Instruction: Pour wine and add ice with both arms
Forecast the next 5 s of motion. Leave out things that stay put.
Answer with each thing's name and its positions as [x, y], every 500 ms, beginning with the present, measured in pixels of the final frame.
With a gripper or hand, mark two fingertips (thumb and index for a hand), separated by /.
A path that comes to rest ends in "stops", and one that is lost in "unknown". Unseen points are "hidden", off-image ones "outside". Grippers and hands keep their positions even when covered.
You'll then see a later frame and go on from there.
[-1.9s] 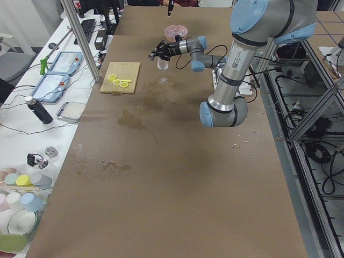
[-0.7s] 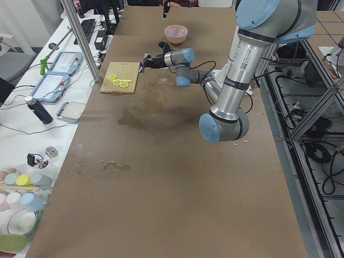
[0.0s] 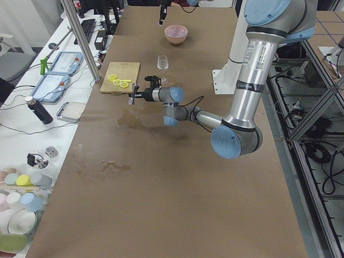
steel jigger: [133, 94] [135, 110] [138, 122] [141, 130] [144, 139] [145, 143] [144, 144] [144, 145] stops
clear ice cube: [160, 25] [161, 32] [162, 38] [164, 44] [165, 49] [164, 53] [163, 56] [162, 58] [163, 65] [163, 68] [163, 68]
robot's left gripper: [129, 96]/[131, 96] [129, 110]/[132, 110] [136, 130]/[139, 128] [141, 140]/[143, 138] [142, 144]/[145, 141] [141, 146]/[144, 144] [141, 147]/[144, 145] [141, 148]/[143, 145] [142, 148]/[144, 145] stops
robot's right gripper: [160, 26]/[160, 25] [161, 34]/[160, 33] [161, 41]/[160, 40] [165, 49]/[164, 47] [167, 52]/[166, 51] [165, 55]/[164, 53] [163, 56]/[162, 55] [162, 57]/[161, 55] [162, 57]/[160, 54] [157, 44]/[155, 41] [157, 29]/[155, 25]

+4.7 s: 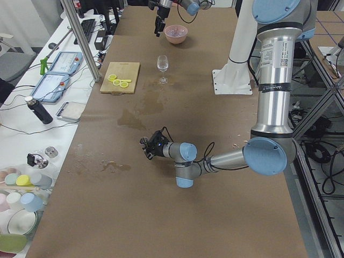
robot's left gripper: [143, 149]/[145, 146] [144, 150]/[146, 147] [144, 149]/[146, 147] [143, 150]/[147, 145] [142, 153]/[150, 142] [150, 159]/[159, 146] [155, 162]/[163, 148] [149, 166]/[154, 149] [128, 170]/[133, 151] [119, 168]/[120, 148] [111, 151]/[112, 131]
robot's right gripper: [157, 38]/[155, 35] [156, 25]/[154, 21] [157, 18]/[156, 14] [160, 13]/[160, 8] [163, 12]/[164, 8] [164, 12]/[165, 8] [164, 12]/[164, 7] [164, 11]/[164, 7] stops

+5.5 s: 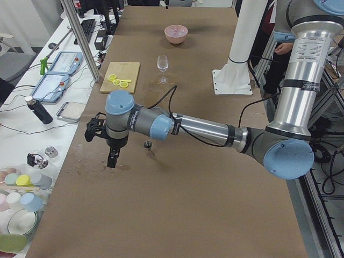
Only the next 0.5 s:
hand on the right: [276, 49]/[275, 52] [281, 58]/[281, 61]
robot's left gripper: [113, 167]/[118, 149] [115, 180]/[122, 162]

